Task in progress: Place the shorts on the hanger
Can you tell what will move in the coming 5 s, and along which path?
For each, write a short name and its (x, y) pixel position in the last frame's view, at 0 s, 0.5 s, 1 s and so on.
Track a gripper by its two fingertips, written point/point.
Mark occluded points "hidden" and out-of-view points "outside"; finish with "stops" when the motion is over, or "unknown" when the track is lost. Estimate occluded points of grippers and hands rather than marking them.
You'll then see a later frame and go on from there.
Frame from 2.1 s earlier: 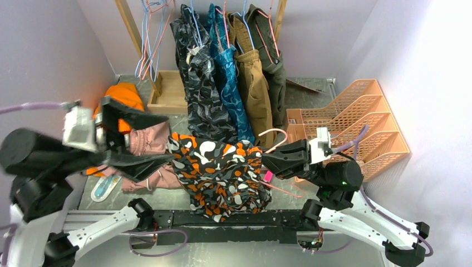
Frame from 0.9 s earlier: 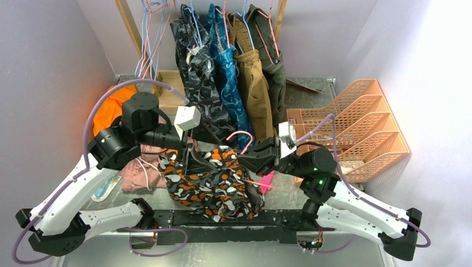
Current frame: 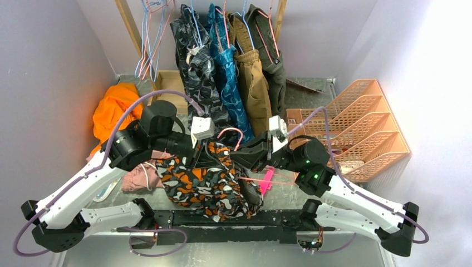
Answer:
orange camouflage shorts: (209, 184) (207, 184) (206, 182) (197, 179) (188, 175) (181, 173) (183, 161) (181, 160) (177, 171) (178, 175) (180, 179)
pink wire hanger: (227, 168) (222, 162) (219, 158) (206, 148) (194, 139) (184, 131) (171, 124) (167, 128) (172, 142) (177, 148) (184, 157)
robot's left gripper: (222, 163)/(222, 163) (216, 161)/(216, 161) (216, 160)/(216, 160) (210, 153)/(210, 153) (182, 139)/(182, 139) (177, 135)/(178, 135) (176, 133)/(176, 133) (142, 130)/(142, 130) (164, 141)/(165, 142) (170, 151)/(170, 151) (178, 161)/(178, 162)
robot's right gripper: (223, 153)/(223, 152) (230, 154)/(231, 147) (224, 143)/(225, 139) (225, 146)/(227, 138) (238, 146)/(243, 137) (226, 169)/(233, 162) (235, 158)/(235, 157) (249, 109)/(250, 109) (244, 119)/(244, 118) (248, 133)/(249, 132) (251, 135)/(252, 135)

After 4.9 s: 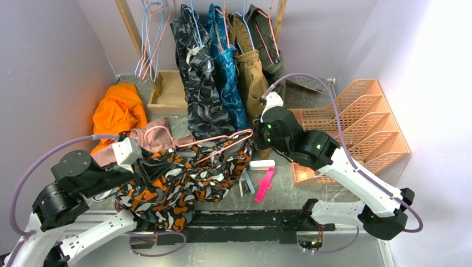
orange camouflage shorts: (179, 178) (181, 179) (182, 179) (185, 178) (193, 173) (202, 165) (211, 156) (212, 151) (214, 149) (213, 150) (204, 164)
pink wire hanger: (184, 156) (186, 158) (189, 159) (196, 158) (203, 151) (206, 146) (206, 139) (209, 130) (210, 128) (210, 130) (204, 150)
robot's left gripper: (176, 159)/(176, 160) (177, 161)/(178, 161) (181, 159)/(182, 159) (190, 157)/(190, 158) (199, 147)/(199, 147) (201, 146)/(201, 146) (200, 136)/(200, 136) (203, 126)/(203, 127) (203, 124)/(203, 124) (203, 126)/(204, 126) (197, 152)/(197, 153)
robot's right gripper: (251, 135)/(252, 134) (252, 135)/(253, 135) (254, 135)/(254, 135) (241, 139)/(241, 139) (214, 118)/(215, 118) (206, 129)/(211, 127) (213, 129)/(222, 122) (198, 131)/(211, 122) (195, 116)/(211, 110) (188, 121)/(204, 113) (227, 142)/(236, 127)

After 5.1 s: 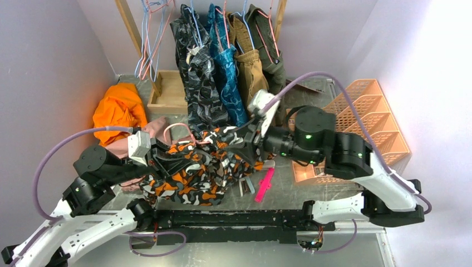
orange camouflage shorts: (202, 167) (208, 177) (210, 169) (210, 169) (209, 174) (208, 175) (208, 175) (208, 175) (210, 185) (217, 182) (230, 156)
pink wire hanger: (203, 153) (208, 162) (207, 160) (202, 159) (197, 157) (197, 156) (199, 156) (201, 156) (206, 166) (203, 165) (193, 139)
robot's left gripper: (197, 155)/(197, 155) (201, 164)/(201, 164) (202, 163)/(202, 163) (189, 157)/(189, 158) (181, 153)/(181, 153) (182, 151)/(183, 151) (173, 147)/(174, 148) (186, 151)/(186, 151) (195, 163)/(195, 163) (192, 163)/(192, 163) (179, 138)/(179, 138)
robot's right gripper: (226, 147)/(234, 132) (230, 153)/(230, 153) (240, 122)/(240, 122) (246, 137)/(261, 117) (237, 149)/(247, 129) (254, 136)/(265, 120) (266, 136)/(270, 131) (272, 131)/(281, 114) (211, 149)/(216, 130) (229, 127)/(237, 105) (255, 103)/(268, 89)

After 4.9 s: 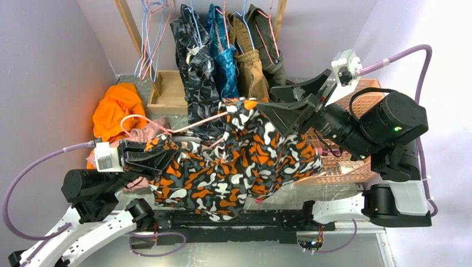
orange camouflage shorts: (233, 161) (217, 132) (216, 124) (217, 126) (217, 127) (218, 128) (218, 130) (216, 133) (217, 148) (219, 165) (224, 171)
pink wire hanger: (195, 142) (186, 118) (190, 109) (191, 110) (192, 112) (193, 113) (195, 115) (200, 119) (204, 134) (207, 152) (210, 157)
robot's left gripper: (180, 140)/(181, 140) (178, 117)/(178, 118) (179, 114)/(180, 114) (181, 114)/(181, 115) (179, 115)/(179, 115) (180, 116)/(180, 116) (184, 116)/(185, 117) (190, 118)/(190, 118) (185, 128)/(185, 128) (197, 148)/(197, 149) (203, 159)/(203, 159)
robot's right gripper: (256, 103)/(268, 89) (226, 103)/(240, 89) (219, 101)/(235, 88) (216, 95)/(219, 93) (200, 108)/(201, 108) (220, 107)/(237, 91) (212, 93)/(224, 87) (194, 95)/(194, 95) (196, 136)/(212, 110) (209, 123)/(218, 103) (198, 148)/(200, 137)

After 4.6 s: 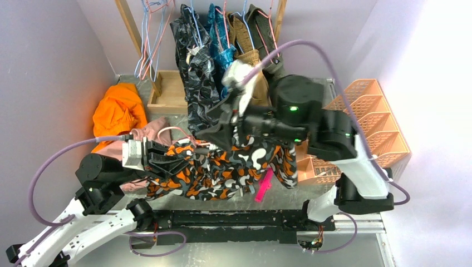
orange camouflage shorts: (221, 167) (225, 173) (229, 179) (231, 180) (230, 178) (215, 165) (216, 172) (221, 184) (225, 186) (232, 189) (232, 189)
pink wire hanger: (209, 154) (210, 158) (212, 162) (216, 160) (221, 154) (227, 142) (235, 145) (237, 150) (236, 148) (235, 150) (231, 148)
robot's left gripper: (199, 152)/(199, 152) (203, 159)/(203, 160) (204, 161)/(204, 161) (199, 154)/(200, 166) (165, 140)/(176, 164) (91, 123)/(108, 160) (119, 101)/(136, 144) (109, 108)/(124, 154) (170, 99)/(176, 144) (218, 114)/(216, 145) (221, 123)/(219, 149)
robot's right gripper: (197, 134)/(205, 115) (199, 147)/(201, 141) (196, 157)/(197, 150) (199, 152)/(199, 151) (212, 137)/(212, 136) (223, 112)/(223, 111) (246, 119)/(246, 118) (258, 136)/(258, 135) (224, 136)/(224, 135) (229, 133)/(229, 132) (220, 133)/(220, 132)

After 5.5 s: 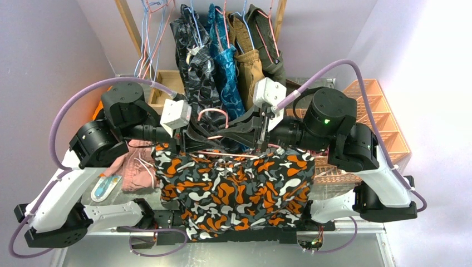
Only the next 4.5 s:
orange camouflage shorts: (232, 190) (231, 189) (230, 189) (231, 190) (232, 190) (232, 191) (233, 189) (231, 180) stops
pink wire hanger: (229, 145) (226, 145) (224, 144) (224, 145) (225, 146) (225, 148) (232, 148) (243, 142) (236, 139) (233, 138)
robot's left gripper: (219, 144)/(219, 144) (211, 141)/(211, 142) (215, 143)/(215, 143) (217, 145)/(217, 145) (217, 146)/(216, 146) (215, 147)/(215, 147) (203, 126)/(205, 160) (157, 110)/(170, 127) (186, 116)/(200, 119) (191, 119)/(200, 120)
robot's right gripper: (218, 130)/(218, 129) (216, 148)/(224, 121) (228, 154)/(237, 126) (225, 146)/(234, 120) (212, 142)/(216, 130) (208, 141)/(208, 140) (223, 137)/(224, 136) (236, 125)/(236, 124) (227, 120)/(227, 119) (224, 120)/(224, 120)

